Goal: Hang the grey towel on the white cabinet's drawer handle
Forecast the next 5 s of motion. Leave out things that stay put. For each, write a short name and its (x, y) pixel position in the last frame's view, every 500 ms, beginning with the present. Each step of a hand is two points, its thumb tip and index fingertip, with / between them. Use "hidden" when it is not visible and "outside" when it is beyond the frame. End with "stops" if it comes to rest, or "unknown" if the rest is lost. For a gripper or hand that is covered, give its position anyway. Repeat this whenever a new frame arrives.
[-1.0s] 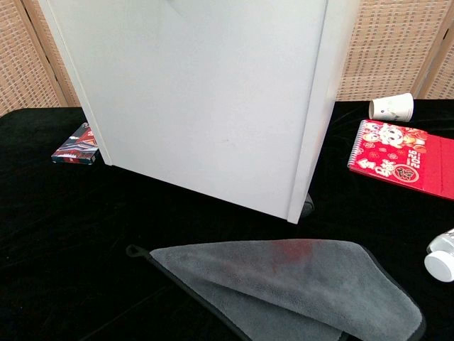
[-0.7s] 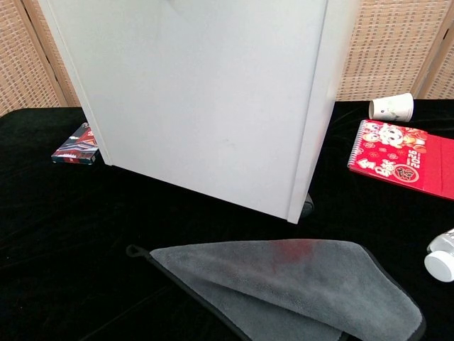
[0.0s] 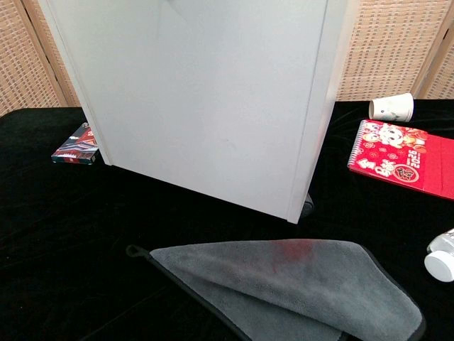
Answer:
grey towel: (301, 288) (301, 288) (301, 288) (301, 288) (301, 288) (301, 288) (302, 288) (277, 275) (204, 235) (157, 191) (169, 180)
five-fingered robot hand: outside outside (28, 234)/(62, 184) (99, 250)/(131, 207) (144, 272)/(175, 232) (160, 276)/(190, 238) (175, 271)/(196, 250) (167, 219)/(177, 210) (124, 143)/(129, 142) (100, 75)/(107, 74) (130, 67)/(138, 60)

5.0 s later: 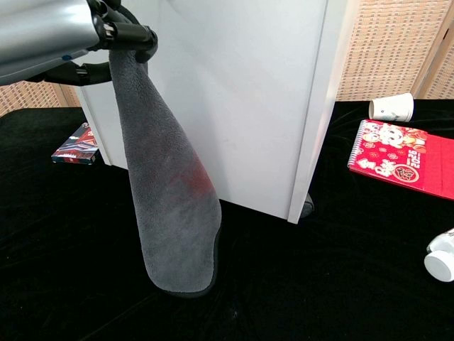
grey towel: (169, 180) (162, 178) (160, 173) (166, 163) (189, 161) (194, 163) (193, 166) (188, 172) (185, 177) stops
five-fingered robot hand: (130, 67)/(138, 60) (128, 68)/(138, 58) (128, 57)/(138, 46) (147, 48)/(158, 36) (189, 44)/(197, 33) (201, 49)/(209, 39) (197, 56)/(205, 46) (180, 64)/(194, 51) (148, 64)/(174, 31) (113, 57)/(145, 3) outside

